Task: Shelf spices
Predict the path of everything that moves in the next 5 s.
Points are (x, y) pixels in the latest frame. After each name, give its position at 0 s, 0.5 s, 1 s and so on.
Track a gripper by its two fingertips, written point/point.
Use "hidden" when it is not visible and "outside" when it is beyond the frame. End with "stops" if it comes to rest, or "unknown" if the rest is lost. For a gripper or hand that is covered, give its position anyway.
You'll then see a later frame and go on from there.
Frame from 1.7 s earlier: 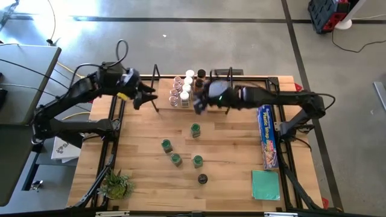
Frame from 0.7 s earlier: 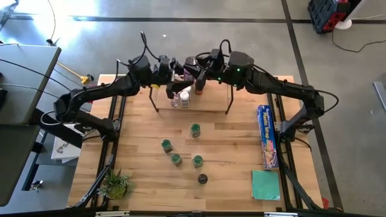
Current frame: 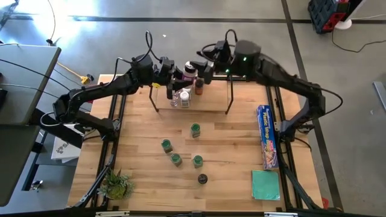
purple spice bottle with black cap: (189, 74) (189, 75) (189, 75) (191, 81) (193, 87) (195, 91) (197, 93) stops
robot's left gripper: (193, 77)/(193, 82) (193, 78)/(193, 84) (193, 77)/(193, 83) (192, 78)/(192, 84) (167, 63)/(171, 72) (160, 64)/(164, 73) (160, 64)/(164, 73) stops
robot's right gripper: (191, 62)/(197, 53) (188, 70)/(191, 60) (187, 74)/(189, 64) (187, 73)/(189, 67) (193, 97)/(195, 91) (195, 94)/(199, 89) (194, 93)/(199, 87) (191, 87)/(197, 80) (205, 100)/(206, 98) (201, 95)/(202, 94) (200, 96)/(201, 94)

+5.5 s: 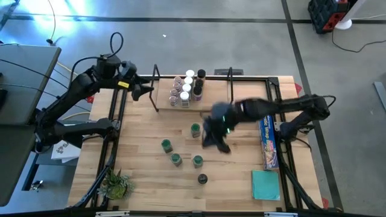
small spice jar with black cap: (203, 180) (203, 180) (203, 180) hidden hidden hidden (191, 108) (195, 102) stops
robot's left gripper: (150, 81)/(154, 88) (140, 92)/(143, 99) (135, 96)/(138, 103) (135, 95)/(139, 102) (135, 95)/(139, 102) (135, 96)/(139, 103) (136, 95)/(139, 102) (137, 91)/(141, 99) stops
robot's right gripper: (203, 147)/(202, 145) (210, 180)/(208, 172) (204, 185)/(199, 173) (202, 186)/(196, 175) (202, 185)/(198, 177) (188, 180)/(185, 171) (188, 106)/(194, 101) (192, 98)/(198, 95) (192, 96)/(199, 94) (189, 97)/(197, 94) (188, 91)/(196, 87)

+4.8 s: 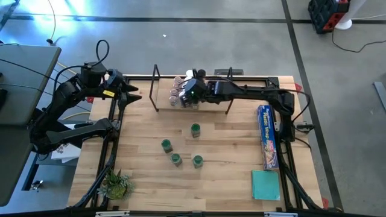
robot's left gripper: (138, 90)/(141, 97) (138, 90)/(141, 97) (139, 87)/(143, 94) (139, 85)/(143, 93) stops
robot's right gripper: (187, 94)/(194, 90) (191, 87)/(195, 84) (192, 87)/(194, 86) (196, 88)/(198, 87) (194, 79)/(196, 78) (210, 70)/(212, 69) (204, 74)/(205, 74) (205, 66)/(207, 65) (206, 84)/(208, 83) (203, 84)/(205, 83) (203, 92)/(205, 91)

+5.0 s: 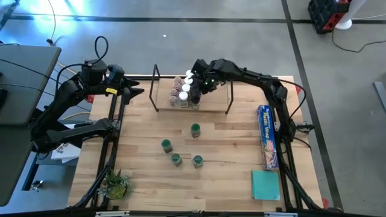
spice jar with green cap: (195, 130) (195, 130) (195, 130) (195, 130) hidden hidden hidden (208, 95) (209, 86) (210, 77) (208, 77)
robot's right gripper: (203, 92)/(205, 91) (204, 94)/(206, 94) (197, 102)/(199, 101) (195, 106)/(197, 105) (191, 134)/(191, 129) (195, 133)/(194, 121) (196, 135)/(195, 127) (203, 110)/(205, 103) (213, 76)/(216, 71) (208, 80)/(211, 74) (205, 79)/(206, 72)

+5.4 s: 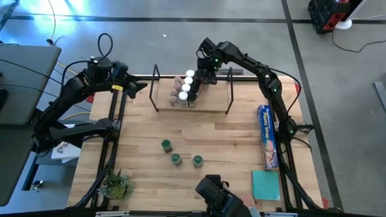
robot's left gripper: (141, 79)/(147, 84) (141, 79)/(147, 84) (141, 79)/(147, 84) (141, 79)/(147, 84) (142, 81)/(147, 86) (139, 95)/(142, 101) (135, 98)/(138, 106) stops
robot's right gripper: (205, 79)/(206, 72) (205, 79)/(205, 72) (204, 80)/(205, 72) (204, 78)/(206, 70) (200, 80)/(201, 71) (194, 146)/(193, 135) (197, 165)/(196, 153) (198, 164)/(195, 153) (200, 169)/(195, 156) (199, 166)/(197, 158) (197, 120)/(197, 112)

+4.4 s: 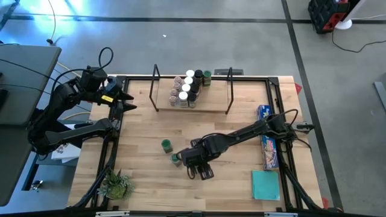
robot's right gripper: (199, 167)/(196, 159) (195, 133)/(196, 125) (207, 96)/(208, 89) (204, 92)/(205, 84) (205, 90)/(207, 83) (205, 89)/(207, 83) (205, 89)/(205, 89) (205, 82)/(205, 82) (204, 80)/(204, 80) (198, 78)/(198, 78) (176, 135)/(176, 134)

